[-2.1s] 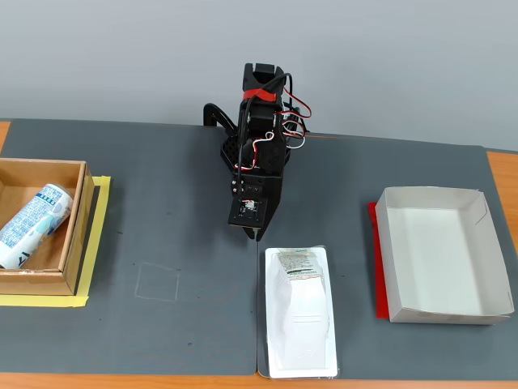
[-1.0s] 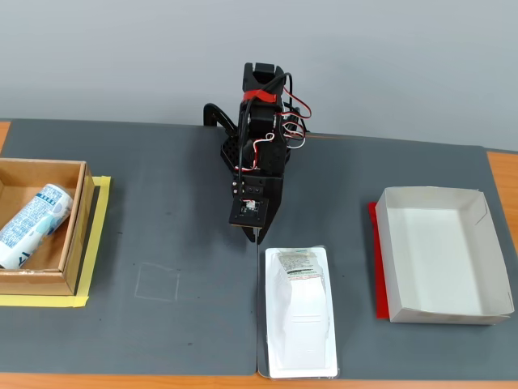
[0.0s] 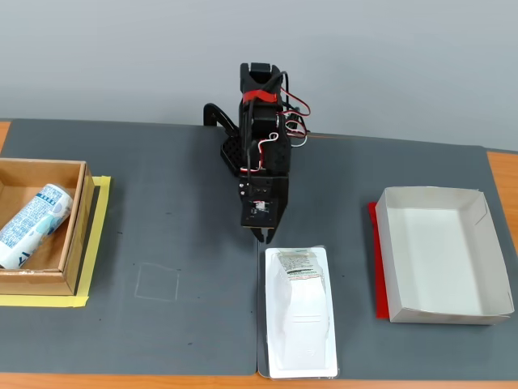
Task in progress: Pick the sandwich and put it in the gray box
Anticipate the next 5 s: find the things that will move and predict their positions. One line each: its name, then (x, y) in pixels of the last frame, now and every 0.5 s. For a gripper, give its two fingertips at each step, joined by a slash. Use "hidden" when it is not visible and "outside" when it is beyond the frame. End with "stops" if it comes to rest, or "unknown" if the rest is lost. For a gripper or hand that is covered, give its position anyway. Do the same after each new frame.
gripper: (264, 244)/(264, 244) (266, 238)/(266, 238) (277, 235)/(277, 235) (293, 248)/(292, 248) (309, 270)/(309, 270) (310, 275)/(310, 275) (307, 269)/(274, 276) (322, 270)/(286, 281) (323, 284)/(288, 295) (315, 288)/(281, 298) (310, 291)/(301, 293)

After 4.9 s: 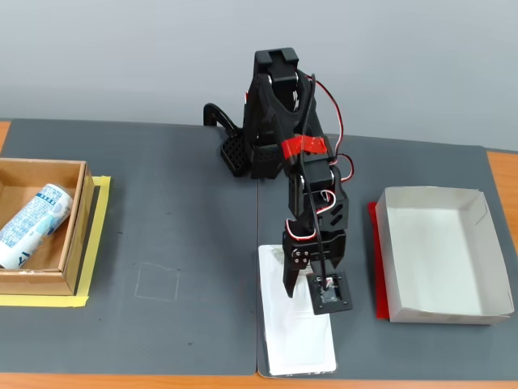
white packaged sandwich: (297, 310) (306, 310) (328, 302) (397, 267) (453, 254) (473, 247) (465, 254) (458, 260) (452, 265) stops
gripper: (313, 291)/(297, 295) (311, 291)/(303, 293) (324, 277)/(316, 279) (390, 231)/(383, 235) (457, 219)/(452, 225) (485, 218)/(482, 224) (493, 224)/(490, 230) (493, 224)/(488, 236) (493, 224)/(481, 251) (490, 232)/(478, 256) (489, 229)/(489, 230)

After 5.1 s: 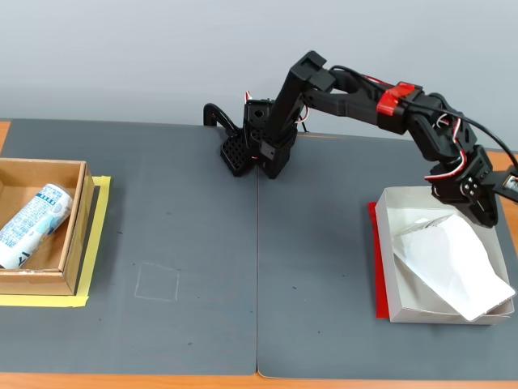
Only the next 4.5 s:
gripper: (490, 228)/(490, 228) (438, 248)/(438, 248) (326, 247)/(326, 247) (289, 235)/(289, 235) (275, 237)/(275, 237) (269, 242)/(269, 242) (265, 245)/(265, 245) stops

